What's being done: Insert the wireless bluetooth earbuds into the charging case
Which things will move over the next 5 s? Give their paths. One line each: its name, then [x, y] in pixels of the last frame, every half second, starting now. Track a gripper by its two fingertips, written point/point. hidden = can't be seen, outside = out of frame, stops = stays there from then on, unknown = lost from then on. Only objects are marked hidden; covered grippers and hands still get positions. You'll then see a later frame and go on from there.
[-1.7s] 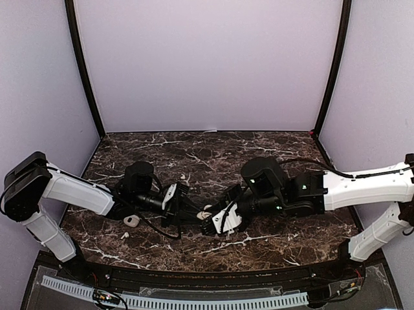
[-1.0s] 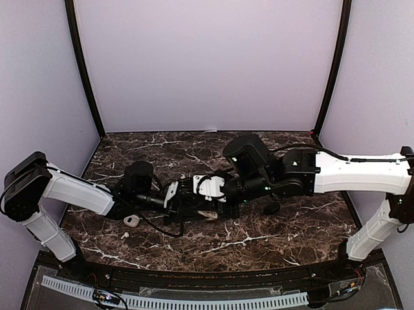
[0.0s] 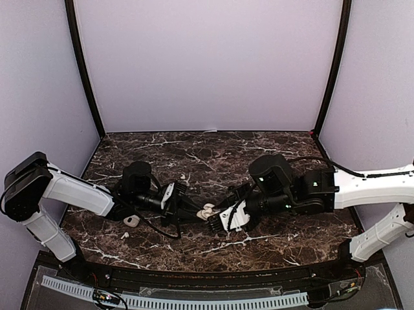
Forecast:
cream charging case with hinged lid: [206, 211] [205, 213] [205, 215] [205, 218] [205, 217] [205, 216] hidden [164, 170] [136, 159] [130, 162] [130, 164]
white earbud 1: [207, 211] [206, 211] [206, 211] [206, 213] [206, 216] [206, 217] hidden [166, 171] [137, 160] [132, 163] [132, 165]
left gripper: [202, 209]/[200, 218] [202, 211]/[199, 220] [202, 213]/[199, 222] [201, 215]/[198, 225] [202, 215]/[198, 224] [202, 214]/[199, 223] [193, 202]/[192, 210] [161, 172]/[164, 179] [133, 162]/[138, 166] [129, 165]/[133, 168] [129, 166]/[134, 169]
right gripper: [213, 207]/[214, 211] [211, 208]/[213, 211] [210, 208]/[211, 212] [209, 210]/[211, 213] [209, 212]/[211, 215] [207, 213]/[209, 216] [203, 207]/[205, 210] [194, 197]/[196, 201] [172, 203]/[175, 208] [148, 224]/[152, 230] [133, 240]/[137, 244]

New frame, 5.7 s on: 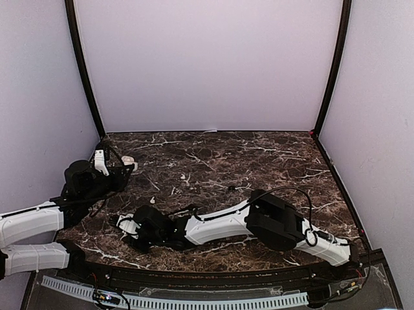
cream charging case with hinged lid: [129, 163] [146, 172] [162, 182] [181, 191] [182, 189] [182, 185] [182, 184] [185, 182] [185, 181] [183, 185] [181, 189]
white earbud 1: [131, 164] [148, 174] [165, 185] [184, 194] [185, 192] [184, 189] hidden hidden [188, 183] [186, 187] [184, 192]
white earbud 2: [125, 235] [151, 219] [178, 202] [194, 192] [194, 189] [184, 185] [179, 185] [180, 183] [181, 181] [179, 185] [177, 190]
left gripper: [128, 165]/[133, 168] [143, 175]/[147, 179] [158, 184]/[161, 190] [177, 191]/[178, 201] [177, 188]/[179, 199] [178, 185]/[179, 195] [178, 184]/[179, 194] [180, 183]/[180, 192] [180, 181]/[180, 191] [178, 185]/[179, 195] [176, 189]/[177, 198]
right gripper: [123, 237]/[125, 240] [151, 219]/[153, 222] [179, 201]/[180, 204] [194, 191]/[195, 194] [194, 188]/[195, 191] [185, 185]/[186, 189] [181, 185]/[181, 188] [184, 184]/[184, 188] [193, 183]/[191, 187] [197, 178]/[195, 184] [202, 175]/[199, 182]

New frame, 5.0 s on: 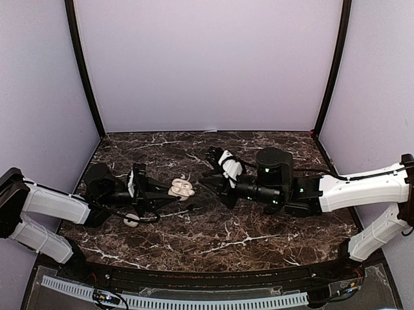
cream charging case with hinged lid: [181, 189] [181, 189] [180, 189] [180, 191] [180, 192] [178, 198] [176, 208] [177, 199] [182, 192] stops
white earbud 1: [184, 192] [184, 192] [184, 192] [183, 194] [183, 195] [182, 202] [179, 213] [181, 203] [186, 195] stops
white earbud 2: [177, 190] [176, 190] [176, 190] [175, 192] [175, 193] [173, 200] [170, 210] [172, 202] [177, 195] [181, 194] [181, 195]
left gripper: [176, 189]/[177, 198] [176, 189]/[177, 198] [175, 189]/[177, 198] [175, 191]/[176, 200] [175, 192]/[176, 201] [173, 198]/[173, 208] [171, 205]/[170, 216] [172, 198]/[171, 207] [177, 191]/[177, 201] [180, 191]/[180, 200] [180, 191]/[180, 200]
right gripper: [202, 174]/[199, 181] [198, 186]/[197, 191] [195, 194]/[195, 198] [189, 200]/[190, 204] [184, 204]/[186, 208] [191, 206]/[192, 213] [200, 216]/[201, 230] [197, 206]/[199, 219] [196, 187]/[198, 191] [196, 193]/[197, 196] [191, 194]/[192, 197]

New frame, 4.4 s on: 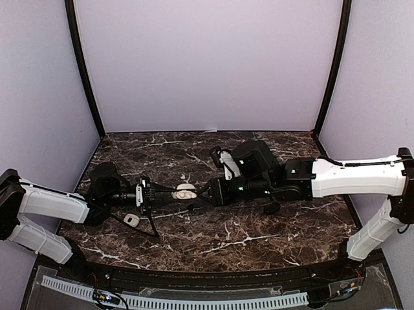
cream charging case with hinged lid: [185, 192] [185, 192] [184, 192] [185, 194] [183, 191] [162, 177] [144, 161] [144, 167] [142, 168] [141, 169] [145, 173]
white earbud 1: [188, 194] [188, 195] [188, 195] [189, 197] [204, 198] [213, 202] [214, 210] stops
white earbud 2: [180, 194] [181, 195] [181, 195] [181, 197] [180, 194] [161, 180] [142, 164] [142, 170] [140, 171] [139, 171] [143, 176]
left gripper: [180, 191]/[180, 200] [180, 191]/[180, 200] [180, 191]/[180, 200] [180, 193]/[180, 202] [178, 190]/[179, 199] [158, 179]/[162, 186] [142, 165]/[147, 168] [142, 171]/[146, 174] [140, 172]/[145, 175] [139, 172]/[144, 176] [143, 177]/[147, 181]
right gripper: [197, 192]/[198, 196] [192, 193]/[193, 197] [190, 193]/[191, 196] [188, 195]/[190, 199] [200, 196]/[201, 200] [212, 203]/[214, 206] [212, 209]/[216, 212] [191, 194]/[196, 197] [185, 185]/[189, 188] [179, 179]/[183, 183] [178, 181]/[182, 185]

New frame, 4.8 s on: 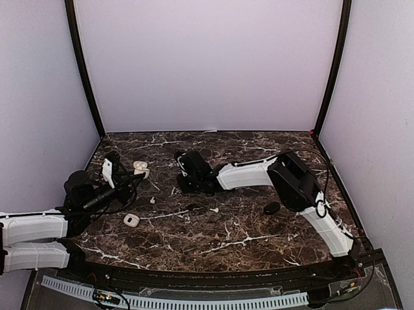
cream charging case with hinged lid: [141, 169] [151, 181] [161, 194] [170, 205] [172, 206] [172, 206] [172, 207] [172, 207] [172, 205] stops
white earbud 2: [139, 171] [148, 184] [158, 196] [166, 207] [168, 208] [168, 209] [168, 209] [169, 209] [169, 208] stops
white earbud 3: hidden hidden hidden [185, 203] [184, 206] [181, 207] [179, 208] [177, 209] [177, 207] stops
left gripper: [139, 172]/[144, 176] [148, 183]/[151, 189] [157, 194]/[159, 202] [166, 204]/[166, 213] [168, 205]/[168, 214] [168, 206]/[168, 214] [168, 206]/[168, 215] [168, 206]/[168, 215] [169, 205]/[169, 214] stops
right gripper: [177, 178]/[180, 181] [180, 186]/[183, 190] [184, 195]/[186, 198] [187, 203]/[188, 206] [185, 206]/[187, 209] [182, 207]/[184, 210] [180, 208]/[182, 211] [179, 208]/[181, 211] stops

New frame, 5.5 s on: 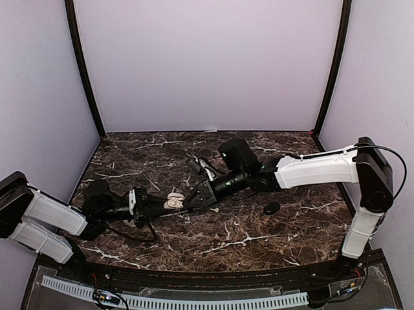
cream charging case with hinged lid: [175, 201] [175, 203] [175, 199] [178, 190] [185, 182] [191, 182] [189, 187] [185, 187] [173, 172] [166, 171] [163, 175]
white earbud 2: [171, 203] [171, 205] [171, 201] [174, 192] [177, 184] hidden hidden hidden hidden hidden hidden
white earbud 3: [179, 203] [179, 206] [179, 203] [182, 194] [185, 186] hidden hidden hidden hidden hidden hidden
left gripper: [170, 201]/[171, 210] [170, 202]/[171, 211] [170, 199]/[171, 208] [173, 190]/[175, 200] [180, 182]/[182, 191] [187, 181]/[190, 188] [185, 185]/[188, 192] [181, 184]/[184, 191] [171, 170]/[175, 174] [164, 165]/[165, 170] [163, 162]/[154, 170]
right gripper: [182, 203]/[184, 207] [184, 203]/[187, 208] [189, 200]/[191, 205] [191, 194]/[193, 198] [196, 187]/[197, 190] [203, 180]/[204, 184] [198, 176]/[199, 179] [199, 178]/[201, 181] [228, 165]/[230, 169] [250, 164]/[252, 168] [263, 167]/[266, 172]

